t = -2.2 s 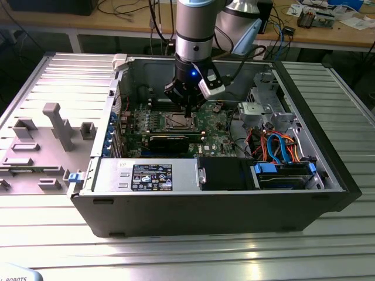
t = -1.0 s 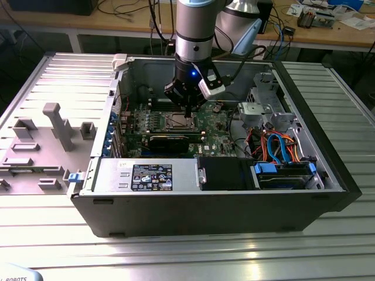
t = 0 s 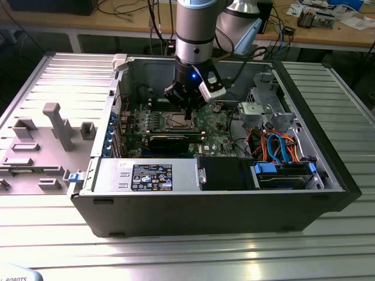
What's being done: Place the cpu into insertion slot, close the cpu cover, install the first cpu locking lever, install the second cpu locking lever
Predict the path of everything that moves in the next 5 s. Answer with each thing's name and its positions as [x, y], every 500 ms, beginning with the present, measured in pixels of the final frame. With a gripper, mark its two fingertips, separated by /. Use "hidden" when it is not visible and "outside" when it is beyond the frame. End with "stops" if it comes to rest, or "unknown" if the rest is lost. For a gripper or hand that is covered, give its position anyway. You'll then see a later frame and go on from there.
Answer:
gripper: [188, 118]/[188, 118] [188, 118]/[188, 118] [188, 118]/[188, 118] [188, 118]/[188, 118] [188, 118]/[188, 118] [188, 122]/[188, 122] [183, 123]/[183, 123] [180, 123]/[179, 123] stops

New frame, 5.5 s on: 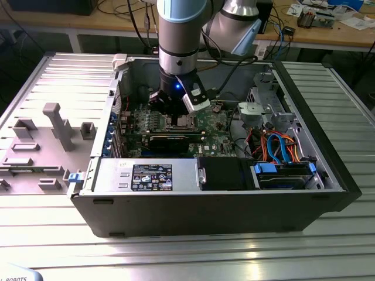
gripper: [176, 123]/[175, 123] [175, 123]/[175, 123] [175, 123]/[175, 123] [175, 123]/[175, 123] [175, 125]/[175, 125] [175, 126]/[175, 126] [175, 126]/[175, 126] [173, 126]/[173, 126] [170, 126]/[170, 126] [167, 127]/[167, 127] [166, 126]/[165, 126]

